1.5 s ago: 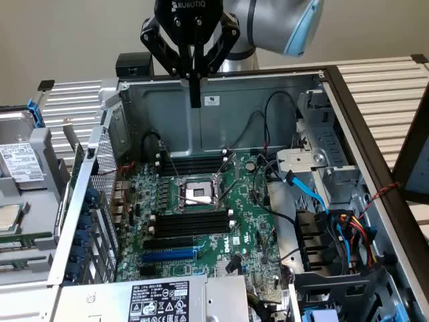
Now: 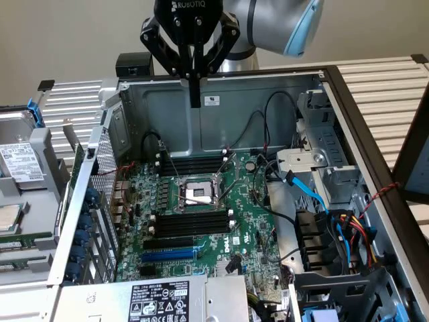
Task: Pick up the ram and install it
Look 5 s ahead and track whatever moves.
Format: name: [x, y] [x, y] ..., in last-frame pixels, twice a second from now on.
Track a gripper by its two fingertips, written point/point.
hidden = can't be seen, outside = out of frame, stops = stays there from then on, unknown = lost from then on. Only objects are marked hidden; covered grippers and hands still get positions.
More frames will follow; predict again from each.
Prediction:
black Robotiq gripper: [193, 107]/[198, 107] [180, 108]/[186, 108] [168, 108]/[173, 108] [155, 108]/[160, 108] [141, 109]/[146, 109] [125, 109]/[130, 109] [107, 109]/[114, 109] [89, 109]/[99, 109] [71, 109]/[85, 109] [54, 110]/[68, 110] [35, 111]/[49, 111]

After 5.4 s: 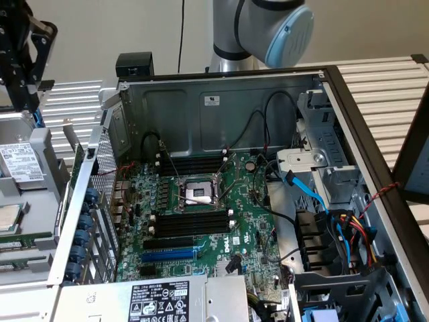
black Robotiq gripper: [19, 111]/[34, 112] [7, 113]/[15, 113] outside outside outside outside outside outside outside outside outside

